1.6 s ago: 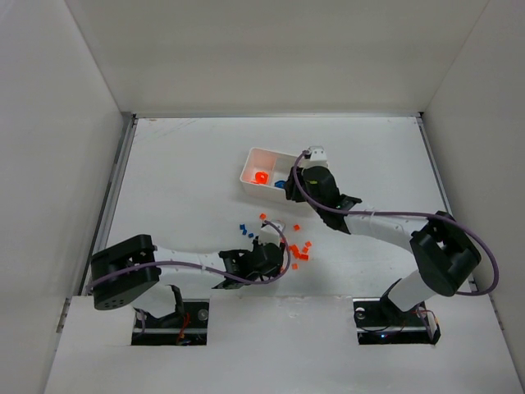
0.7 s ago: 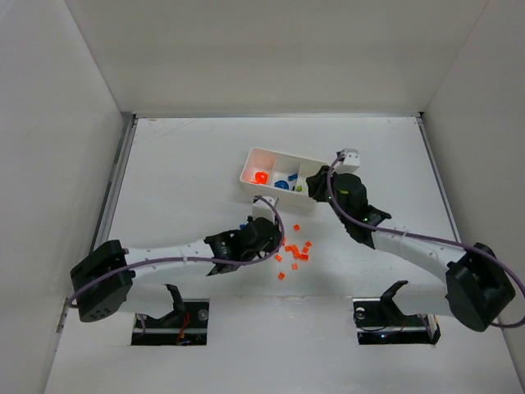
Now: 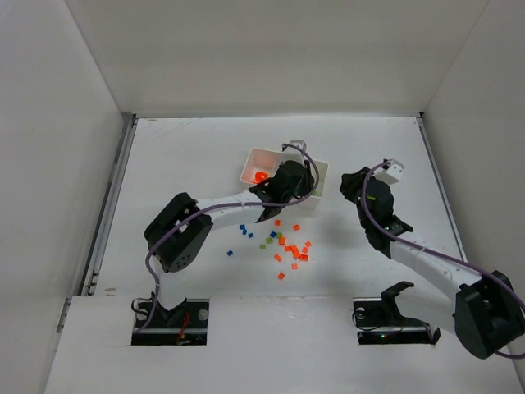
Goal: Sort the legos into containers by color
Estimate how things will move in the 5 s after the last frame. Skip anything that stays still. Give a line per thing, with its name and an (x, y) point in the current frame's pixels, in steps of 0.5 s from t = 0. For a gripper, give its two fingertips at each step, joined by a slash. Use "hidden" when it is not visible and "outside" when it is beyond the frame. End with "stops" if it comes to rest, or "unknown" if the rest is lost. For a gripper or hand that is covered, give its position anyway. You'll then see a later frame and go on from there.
orange lego: (281, 276) (281, 276) (281, 276) hidden hidden hidden hidden (262, 173) stops
robot's left gripper: (306, 179)/(313, 180) (277, 181)/(289, 181) (220, 210)/(232, 206) (206, 230)/(218, 225) (210, 235)/(223, 231) (221, 241)/(234, 238) (222, 243)/(236, 240) (223, 248)/(235, 246) (225, 251)/(235, 249) (228, 252)/(233, 251) (238, 231)/(243, 230)
robot's right gripper: (344, 174)/(349, 177) (320, 188)/(324, 189) (276, 282)/(286, 272) (277, 281)/(285, 273) (280, 273)/(282, 271) (262, 183)/(265, 182) (253, 168)/(261, 167) (274, 173)/(283, 172) (291, 194)/(300, 193) (298, 191)/(307, 190) (308, 200)/(317, 200)

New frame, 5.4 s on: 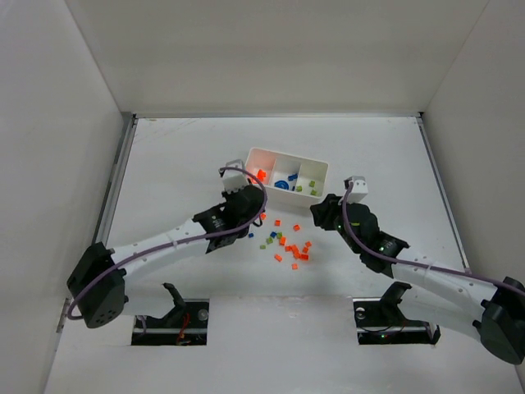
green lego: (269, 240) (269, 240) (269, 240) (269, 240) hidden hidden hidden (305, 190) stops
robot's left gripper: (251, 198)/(257, 197) (279, 172)/(286, 171) (270, 173)/(281, 171) (233, 194)/(245, 192) (222, 207)/(233, 204) (230, 222)/(240, 220) (258, 230)/(269, 231) (267, 234)/(277, 236) (269, 234)/(277, 236) (272, 231)/(277, 233) (282, 181)/(287, 182)
robot's right gripper: (311, 206)/(320, 206) (309, 212)/(317, 212) (277, 243)/(284, 241) (268, 248)/(274, 245) (268, 240)/(273, 238) (275, 211)/(278, 210) (305, 171)/(308, 171) (303, 171)/(314, 172) (308, 175)/(318, 175) (313, 178)/(322, 178) (313, 196)/(320, 196)

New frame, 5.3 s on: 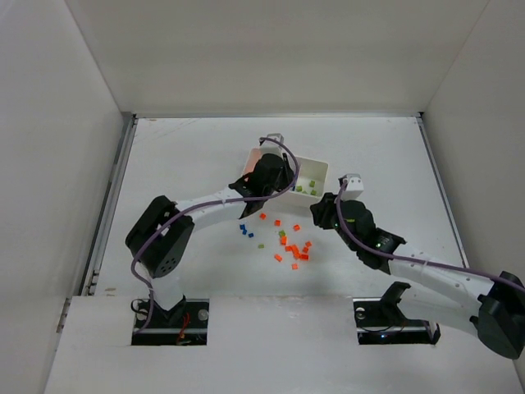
robot's left gripper: (287, 173)/(293, 173) (277, 175)/(287, 175) (247, 197)/(258, 196) (229, 221)/(240, 220) (234, 232)/(245, 231) (247, 244)/(257, 245) (252, 251)/(263, 253) (252, 247)/(263, 249) (250, 246)/(261, 248) (251, 243)/(263, 245) (256, 248)/(267, 250)
robot's right gripper: (311, 206)/(318, 205) (287, 232)/(296, 229) (276, 235)/(286, 232) (278, 229)/(280, 229) (294, 181)/(296, 181) (308, 172)/(310, 172) (308, 172)/(310, 172) (309, 175)/(311, 175) (307, 175)/(314, 175) (307, 180)/(319, 180) (304, 191)/(316, 190)

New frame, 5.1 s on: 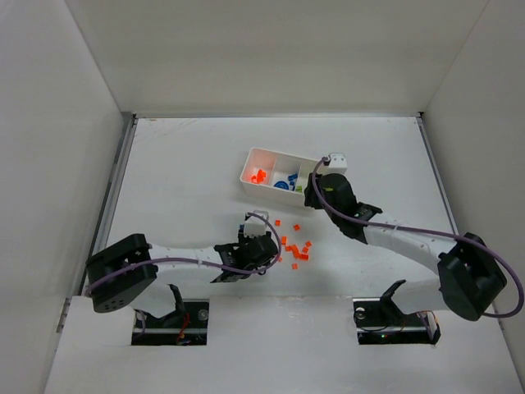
robot's left gripper: (256, 248)/(267, 250) (261, 244)/(268, 245) (269, 225)/(274, 226) (313, 180)/(318, 181) (307, 181)/(319, 182) (247, 188)/(259, 186) (219, 219)/(227, 217) (216, 227)/(224, 225) (219, 230)/(228, 227) (230, 237)/(238, 236) (235, 236)/(244, 235)
robot's right gripper: (306, 190)/(317, 190) (305, 193)/(317, 192) (321, 200)/(326, 200) (340, 212)/(342, 212) (333, 216)/(335, 217) (267, 239)/(277, 236) (249, 241)/(256, 238) (248, 235)/(255, 232) (251, 232)/(253, 231) (278, 189)/(281, 189) (283, 170)/(288, 170)

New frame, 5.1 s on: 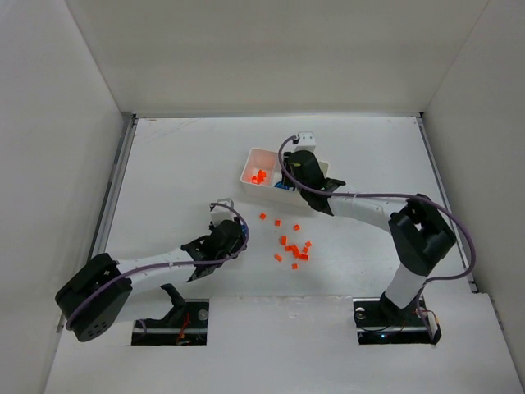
blue lego: (244, 232) hidden hidden hidden hidden hidden (286, 181) (286, 181) (286, 181) (286, 181) hidden
robot's left gripper: (235, 235)/(244, 235) (238, 234)/(247, 234) (243, 231)/(248, 231) (248, 232)/(252, 232) (274, 190)/(278, 190) (280, 175)/(289, 175) (229, 199)/(239, 196) (206, 217)/(215, 213) (203, 214)/(213, 210) (219, 218)/(228, 216) (244, 221)/(255, 222)
robot's right gripper: (283, 170)/(289, 170) (285, 173)/(293, 172) (295, 182)/(303, 181) (307, 190)/(315, 190) (314, 196)/(321, 196) (313, 198)/(319, 198) (262, 235)/(271, 231) (239, 232)/(249, 228) (242, 224)/(244, 223) (265, 183)/(267, 183) (283, 176)/(290, 176)

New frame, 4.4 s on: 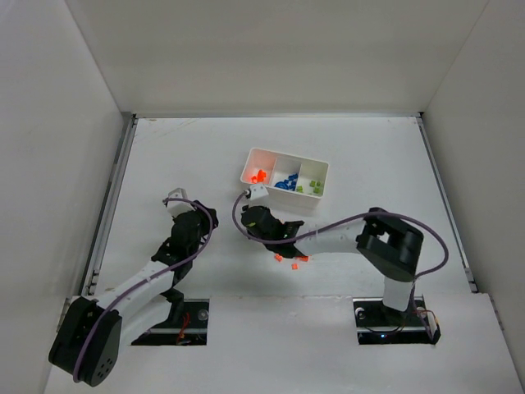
orange lego: hidden (262, 216) (262, 216) hidden hidden hidden hidden hidden hidden (264, 176) (264, 176)
robot's left gripper: (204, 214)/(213, 210) (239, 221)/(248, 221) (248, 220)/(259, 222) (257, 217)/(268, 218) (256, 215)/(263, 217) (261, 215)/(265, 216) (255, 175)/(260, 175) (250, 172)/(261, 171) (232, 190)/(244, 188) (238, 219)/(242, 219) (242, 229)/(250, 228)
robot's right gripper: (247, 220)/(250, 220) (287, 169)/(289, 169) (284, 173)/(294, 172) (296, 209)/(303, 208) (301, 220)/(308, 220) (293, 231)/(303, 229) (291, 231)/(301, 229) (280, 225)/(291, 223) (272, 224)/(281, 223) (276, 221)/(278, 221) (260, 164)/(262, 164)

